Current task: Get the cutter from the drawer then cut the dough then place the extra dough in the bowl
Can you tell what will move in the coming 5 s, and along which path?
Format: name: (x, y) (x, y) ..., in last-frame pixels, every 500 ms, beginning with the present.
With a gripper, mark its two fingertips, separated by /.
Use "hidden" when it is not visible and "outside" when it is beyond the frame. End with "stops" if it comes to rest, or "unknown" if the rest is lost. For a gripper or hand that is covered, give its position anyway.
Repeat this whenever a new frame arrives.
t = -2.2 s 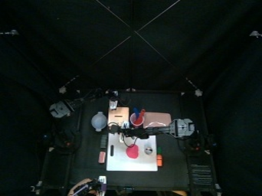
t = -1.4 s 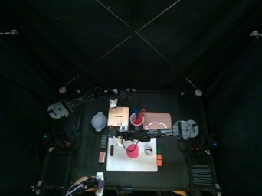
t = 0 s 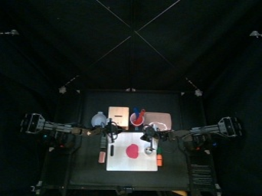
round metal dough cutter: (149, 151) (149, 151) (149, 151) (149, 151) (149, 151) (149, 151) (145, 151) (142, 151) hidden hidden hidden
left gripper: (124, 130)/(124, 130) (125, 140)/(125, 140) (125, 145)/(125, 146) (124, 144)/(124, 144) (121, 142)/(121, 142) (119, 141)/(119, 141) (118, 140)/(118, 141) (118, 140)/(118, 140) (117, 139)/(117, 140) stops
right gripper: (140, 138)/(140, 138) (145, 139)/(145, 140) (148, 142)/(148, 144) (148, 145)/(149, 150) (148, 148)/(149, 153) (148, 149)/(149, 152) (144, 149)/(145, 152) (141, 150)/(141, 152) (136, 150)/(136, 153) (134, 149)/(134, 152) (133, 150)/(134, 152)

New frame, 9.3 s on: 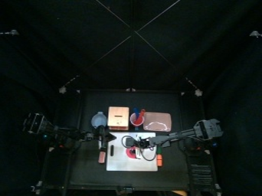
left gripper: (116, 138)/(116, 138) (120, 139)/(120, 139) (123, 139)/(123, 140) (126, 144)/(126, 145) (126, 145)/(126, 152) (128, 145)/(127, 153) (129, 146)/(128, 153) (131, 147)/(129, 153) (131, 147)/(130, 153) stops
right gripper: (131, 146)/(133, 154) (134, 143)/(135, 150) (137, 141)/(138, 146) (138, 143)/(138, 148) (136, 143)/(137, 149) (136, 145)/(137, 150) (136, 146)/(136, 152) (136, 147)/(136, 153) (135, 148)/(135, 153) stops

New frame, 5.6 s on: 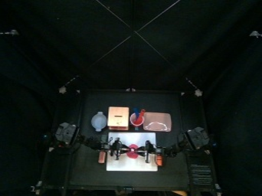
right gripper: (135, 149)/(135, 152) (134, 150)/(134, 152) (134, 150)/(134, 151) (134, 150)/(134, 151) (134, 150)/(134, 151) (134, 150)/(134, 152) (134, 151)/(134, 152) (133, 151)/(133, 153) (134, 151)/(133, 154) (134, 151)/(133, 157) (134, 151)/(133, 158)

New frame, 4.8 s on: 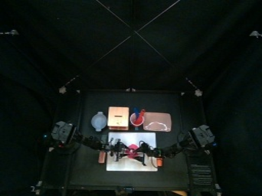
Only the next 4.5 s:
right gripper: (134, 151)/(133, 158) (134, 151)/(133, 158) (134, 151)/(133, 158) (132, 149)/(132, 155) (131, 149)/(131, 153) stops

